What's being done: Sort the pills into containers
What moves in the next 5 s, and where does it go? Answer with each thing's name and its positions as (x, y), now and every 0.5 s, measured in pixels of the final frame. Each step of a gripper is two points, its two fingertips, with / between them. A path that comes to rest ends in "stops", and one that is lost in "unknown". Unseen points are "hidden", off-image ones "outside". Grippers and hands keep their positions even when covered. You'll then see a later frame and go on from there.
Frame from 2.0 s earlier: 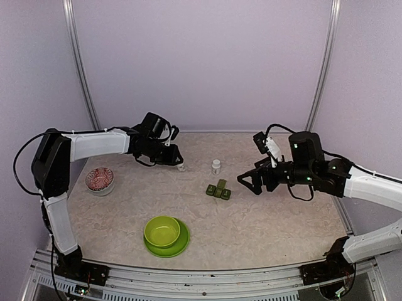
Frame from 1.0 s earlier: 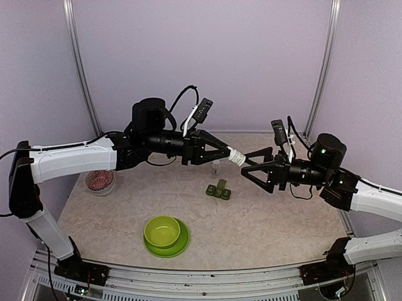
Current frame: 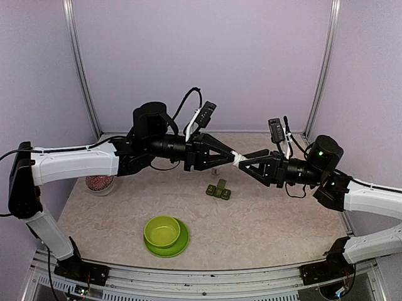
white pill bottle: (240, 160) (241, 160) (241, 160) (241, 160) (241, 163) (239, 171) (237, 178) (237, 178) (238, 176) (245, 169) (245, 163)
white bottle cap: (233, 155) (233, 154) (233, 154) (233, 155) (232, 158) (230, 168) (227, 176) (227, 176) (228, 173) (236, 166) (237, 158)
robot's left gripper: (234, 154)/(233, 158) (234, 154)/(233, 157) (234, 154)/(233, 157) (234, 154)/(234, 157) (225, 147)/(225, 167) (223, 145)/(221, 172) (227, 162)/(223, 180) (229, 169)/(226, 181) (230, 170)/(228, 177) (237, 165)/(235, 175) (232, 148)/(230, 172)
robot's right gripper: (240, 164)/(239, 159) (239, 164)/(237, 160) (238, 164)/(236, 160) (237, 164)/(236, 161) (238, 166)/(236, 164) (237, 176)/(234, 174) (235, 181)/(232, 179) (234, 181)/(231, 180) (234, 179)/(232, 176) (242, 170)/(242, 166) (242, 167)/(241, 163)

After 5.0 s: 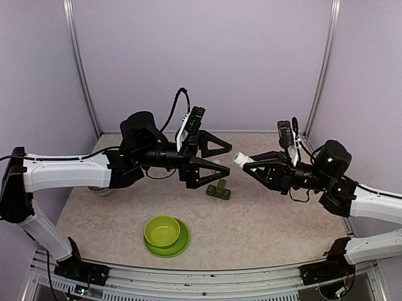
white pill bottle: (246, 163) (236, 161) (242, 156) (246, 153) (235, 161) (233, 160) (238, 158) (240, 159) (244, 159) stops
white bottle cap: (238, 159) (228, 157) (234, 151) (239, 148) (228, 156) (225, 155) (231, 151) (233, 152) (235, 151) (224, 138) (205, 135)
robot's left gripper: (231, 148)/(229, 172) (241, 148)/(237, 172) (241, 148)/(238, 172) (241, 153)/(239, 177) (235, 143)/(236, 164) (237, 147)/(236, 164) (236, 149)/(236, 158) (236, 150)/(237, 154) (237, 150)/(239, 150) (235, 150)/(239, 148) (214, 123)/(218, 119)
robot's right gripper: (244, 167)/(243, 162) (231, 166)/(231, 162) (238, 160)/(238, 157) (247, 153)/(249, 149) (228, 169)/(229, 165) (229, 163)/(230, 160) (235, 160)/(236, 156) (235, 161)/(236, 157) (237, 162)/(240, 157) stops

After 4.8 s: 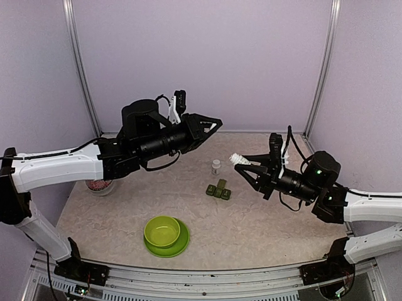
white pill bottle: (241, 162) (249, 155) (255, 152) (257, 154) (257, 159) (257, 160) (250, 168) (241, 178) (235, 184) (231, 188) (229, 188)
white bottle cap: (213, 125) (198, 145) (186, 167) (185, 191) (186, 194) stops
robot's left gripper: (217, 127)/(221, 124) (202, 135)/(207, 133) (182, 165)/(189, 166) (183, 186)/(189, 187) (185, 189)/(191, 190) (182, 191)/(193, 193) (178, 178)/(197, 179) (179, 174)/(200, 175) (182, 171)/(202, 173) (181, 173)/(201, 175) (180, 174)/(200, 176)
robot's right gripper: (236, 166)/(239, 160) (244, 159)/(247, 153) (251, 155)/(254, 149) (253, 159)/(256, 152) (253, 163)/(256, 157) (254, 164)/(257, 158) (245, 172)/(248, 166) (236, 181)/(239, 176) (232, 187)/(235, 183) (226, 192)/(229, 188) (224, 189)/(227, 185)

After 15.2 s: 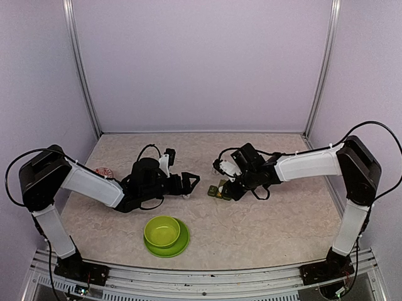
white pill bottle: (225, 187) (228, 188) (227, 190) (227, 188) (245, 179) (264, 171) (275, 167) (278, 170) (277, 171) (276, 171) (274, 174)
robot's left gripper: (180, 178)/(198, 178) (180, 178)/(198, 178) (178, 179)/(197, 178) (175, 180)/(195, 179) (170, 179)/(190, 178) (165, 185)/(186, 186) (171, 185)/(190, 189) (177, 192)/(193, 198) (180, 193)/(192, 198) (184, 194)/(190, 196) (188, 193)/(193, 195)
robot's right gripper: (223, 193)/(227, 190) (225, 193)/(228, 190) (223, 194)/(227, 191) (223, 191)/(226, 187) (236, 169)/(239, 164) (267, 170)/(267, 164) (273, 171)/(273, 166) (276, 174)/(276, 169) (275, 175)/(275, 170) (274, 175)/(274, 170) (272, 178)/(272, 172)

